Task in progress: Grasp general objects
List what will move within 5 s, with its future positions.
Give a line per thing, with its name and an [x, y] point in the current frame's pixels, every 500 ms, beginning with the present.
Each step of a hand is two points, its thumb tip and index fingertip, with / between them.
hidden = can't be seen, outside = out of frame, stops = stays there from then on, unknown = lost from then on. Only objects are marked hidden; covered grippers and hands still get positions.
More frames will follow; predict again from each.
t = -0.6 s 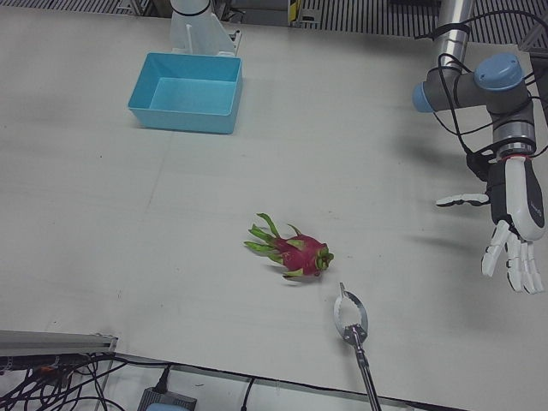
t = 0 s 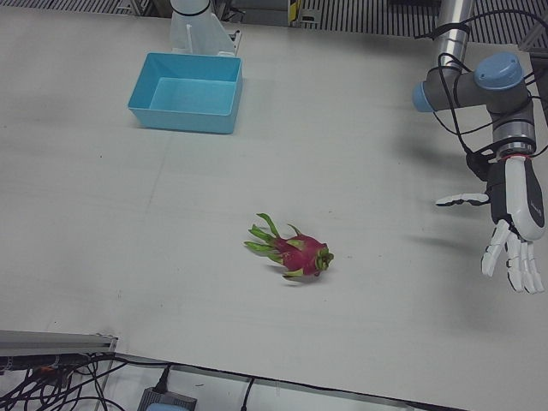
five-fingered robot hand: [438, 203]/[486, 274] [414, 188]/[445, 257] [390, 174]/[404, 239] [366, 164]/[361, 224] [330, 192]/[301, 231] [305, 214]/[260, 246] [298, 229]/[249, 270] [300, 232]/[253, 277] [303, 234]/[258, 283] [305, 236]/[266, 288] [307, 237]/[279, 288]

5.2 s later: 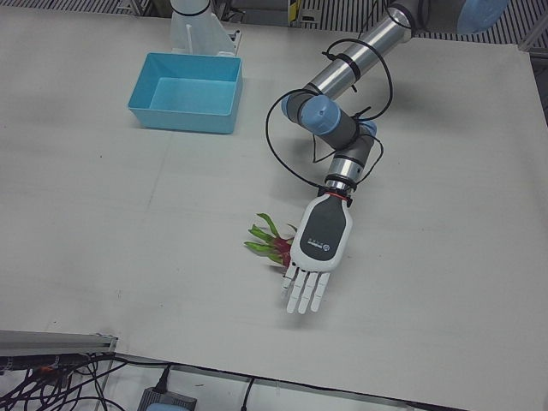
dragon fruit: [295, 252] [295, 252] [291, 249] [270, 228] [234, 183] [198, 139] [172, 103] [161, 77] [149, 51] [143, 40] [142, 41]
five-fingered robot hand: [308, 238]/[284, 289] [308, 239]/[288, 283] [304, 237]/[286, 277] [284, 220]/[262, 257] [249, 183]/[219, 209] [215, 146]/[176, 161] [189, 114]/[146, 123] [176, 89]/[134, 96] [163, 64]/[122, 70] [157, 53]/[113, 56] [158, 54]/[109, 55]

